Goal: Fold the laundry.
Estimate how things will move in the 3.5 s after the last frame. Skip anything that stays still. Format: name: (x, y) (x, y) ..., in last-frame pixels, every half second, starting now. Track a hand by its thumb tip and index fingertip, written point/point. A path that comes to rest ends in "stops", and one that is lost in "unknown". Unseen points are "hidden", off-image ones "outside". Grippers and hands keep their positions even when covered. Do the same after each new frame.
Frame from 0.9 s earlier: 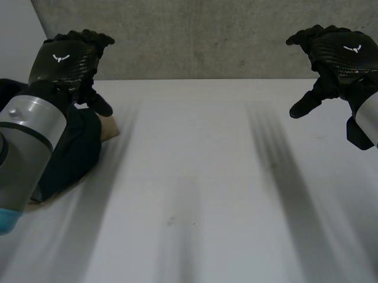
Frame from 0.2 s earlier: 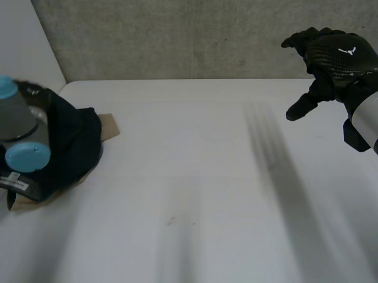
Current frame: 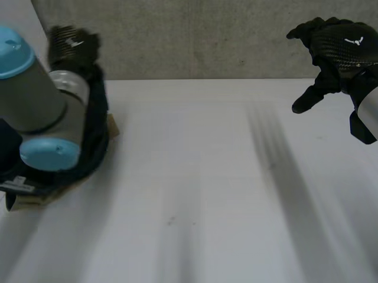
dark green shorts: (53, 133) (151, 178) (151, 178) (151, 173) (226, 159) (226, 159) (220, 149) (196, 109)
left black-gloved robot hand: (93, 65)/(97, 45) (191, 143)/(206, 111) (92, 150)/(104, 101) (92, 150)/(102, 99) (105, 160)/(118, 106) (136, 169)/(148, 134) (147, 142)/(155, 126) (129, 54)/(136, 32)
right black-gloved robot hand: (295, 110)/(288, 37) (304, 116)/(297, 48) (228, 222)/(209, 167) (232, 184)/(224, 160) (307, 128)/(298, 93) (265, 208)/(251, 156) (251, 200)/(242, 166) (281, 91)/(275, 66)

